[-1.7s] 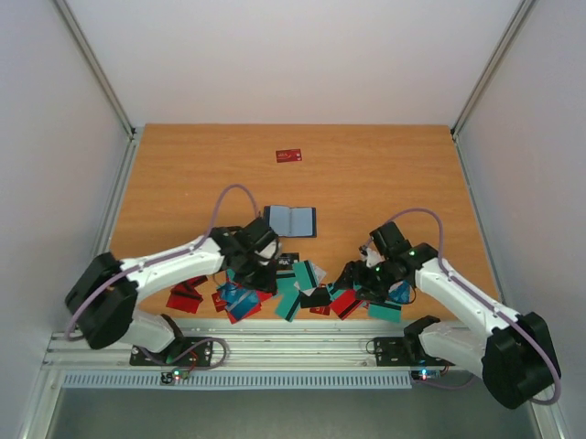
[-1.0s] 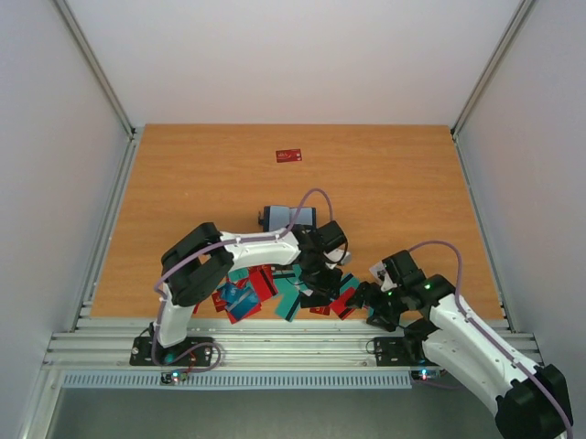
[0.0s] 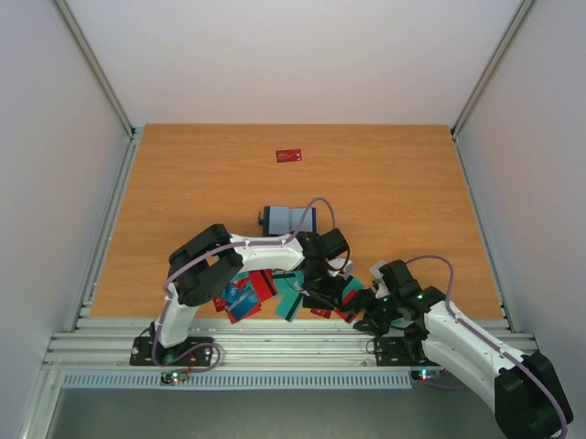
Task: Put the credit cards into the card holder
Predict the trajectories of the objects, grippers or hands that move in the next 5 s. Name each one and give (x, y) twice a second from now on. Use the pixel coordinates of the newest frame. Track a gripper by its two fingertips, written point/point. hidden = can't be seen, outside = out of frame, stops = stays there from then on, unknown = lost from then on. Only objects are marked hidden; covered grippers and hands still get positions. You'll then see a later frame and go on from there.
red card with black stripe: (349, 305) (349, 304) (350, 303) (353, 302) hidden hidden (346, 260) (325, 219) (318, 212) (315, 210) (313, 211)
robot's left gripper: (334, 305)/(340, 308) (335, 306)/(341, 308) (336, 308)/(342, 310) (338, 310)/(343, 311) (341, 312)/(346, 313) (342, 312)/(346, 313) (327, 262)/(333, 264) (290, 210)/(301, 211) (303, 206)/(305, 207) (308, 208)/(308, 208) (308, 209)/(308, 209)
robot's right gripper: (341, 311)/(354, 325) (342, 315)/(348, 321) (345, 316)/(351, 321) (347, 315)/(353, 320) (344, 308)/(348, 311) (351, 311)/(351, 311) (344, 272)/(344, 273) (321, 236)/(321, 236) (315, 230)/(315, 230) (313, 230)/(313, 230) (310, 227)/(313, 226)

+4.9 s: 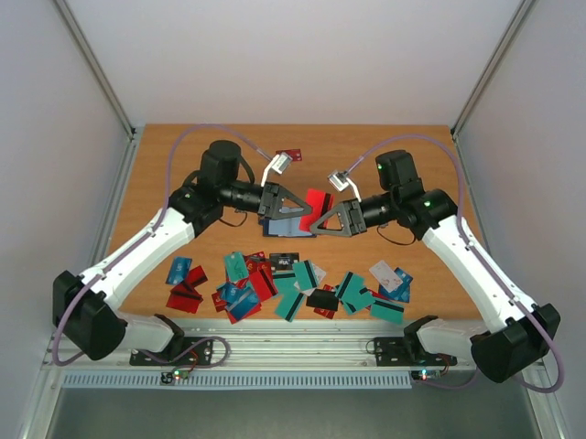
red card with black stripe: (316, 210) (297, 214) (281, 217) (283, 216) (285, 214) stops
robot's left gripper: (310, 210)/(310, 210) (288, 218)/(288, 218) (278, 217)/(278, 217) (283, 211)/(283, 211) (283, 212)/(283, 212) (284, 212)/(284, 212) (279, 216)/(279, 216) (280, 211)/(280, 211) stops

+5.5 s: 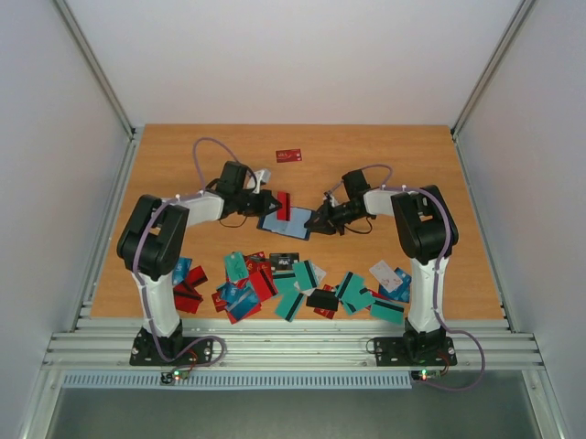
red card with black stripe: (283, 206) (286, 208) (283, 210) (285, 205) (284, 209) (283, 211) (285, 211) (287, 217) (290, 223) (293, 223) (295, 222)
robot's left gripper: (280, 206)/(280, 206) (283, 209)/(283, 209) (280, 210)/(280, 210) (281, 205)/(281, 205) (281, 209)/(281, 209) (281, 212)/(281, 212) (282, 211)/(282, 211) (285, 223)/(285, 223) (286, 224)/(286, 224) (289, 224)/(289, 224) (293, 221)/(293, 221)

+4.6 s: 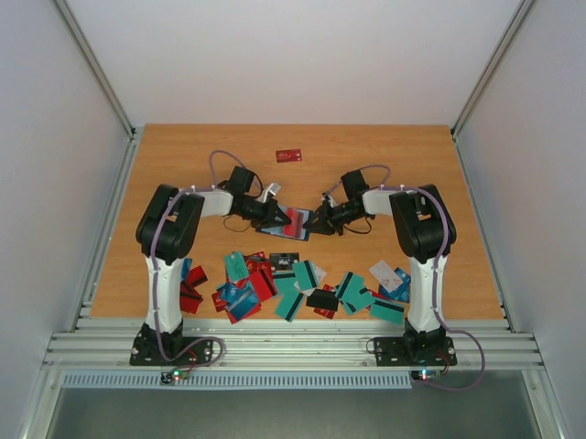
robot's left gripper: (290, 223)/(290, 223) (293, 221)/(293, 221) (295, 222)/(295, 222) (296, 223)/(296, 223) (297, 227)/(301, 225) (293, 227)/(301, 224) (284, 226)/(299, 223) (285, 226)/(307, 228) (283, 225)/(311, 232) (277, 216)/(306, 222) (257, 205)/(281, 207)
robot's right gripper: (304, 228)/(306, 231) (303, 228)/(306, 231) (302, 227)/(307, 232) (302, 228)/(308, 233) (302, 228)/(309, 234) (308, 232)/(317, 237) (313, 233)/(322, 238) (312, 231)/(321, 237) (312, 229)/(321, 235) (313, 225)/(321, 231) (310, 224)/(317, 232)

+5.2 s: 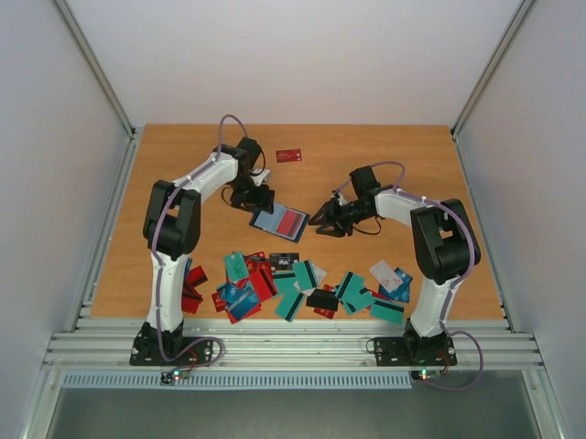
robot's left gripper: (251, 210)/(272, 213) (252, 205)/(260, 207) (255, 217)/(256, 217) (252, 210)/(267, 211) (288, 216)/(291, 216) (293, 221)/(293, 221) (291, 224)/(291, 224) (290, 228)/(290, 228) stops

